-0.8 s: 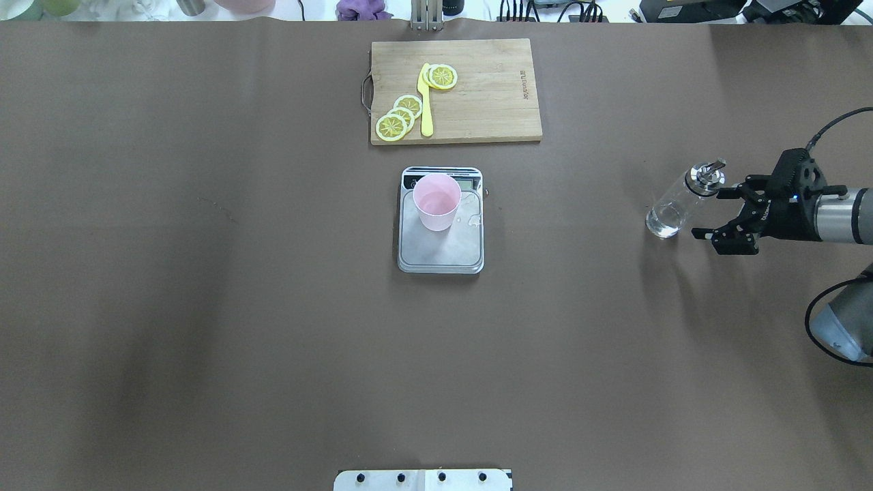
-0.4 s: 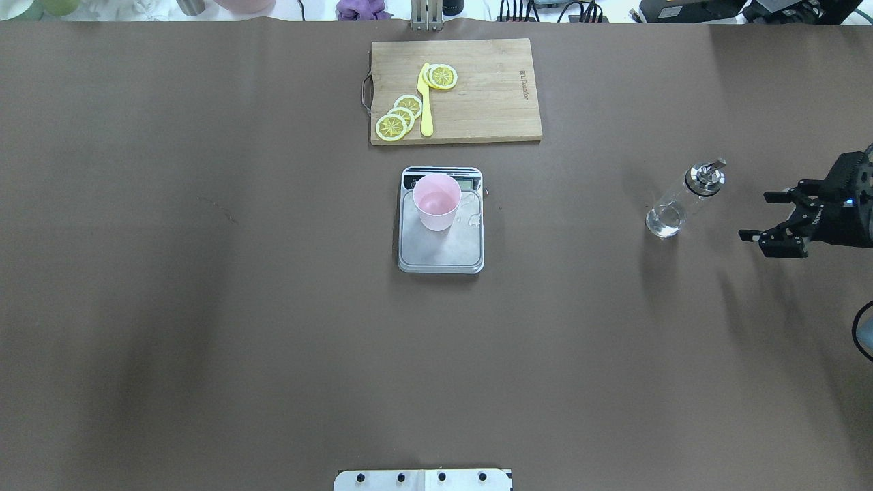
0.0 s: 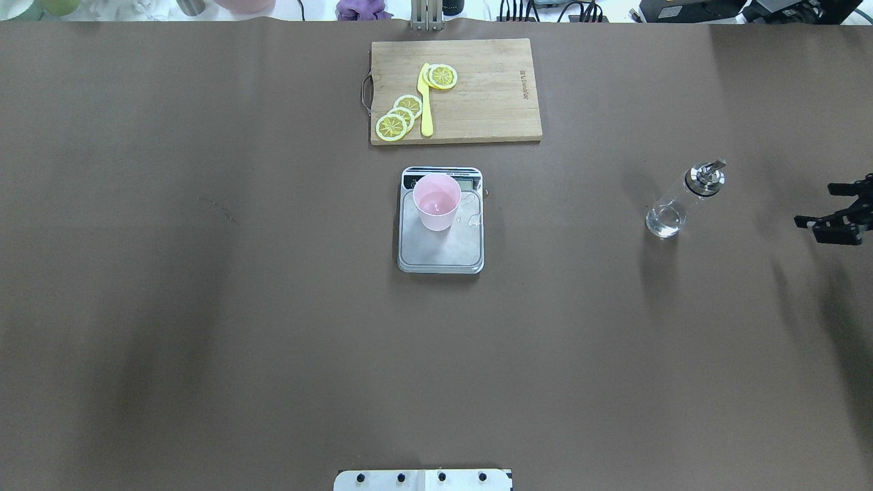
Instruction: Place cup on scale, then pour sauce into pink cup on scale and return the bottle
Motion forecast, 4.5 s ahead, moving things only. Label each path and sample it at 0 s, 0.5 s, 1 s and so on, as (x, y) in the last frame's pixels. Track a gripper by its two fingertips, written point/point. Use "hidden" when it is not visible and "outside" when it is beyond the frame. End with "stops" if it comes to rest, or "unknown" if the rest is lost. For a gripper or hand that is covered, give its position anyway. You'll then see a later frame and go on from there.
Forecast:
robot's right gripper: (797, 220)/(829, 190) (868, 191)/outside outside outside outside outside outside stops

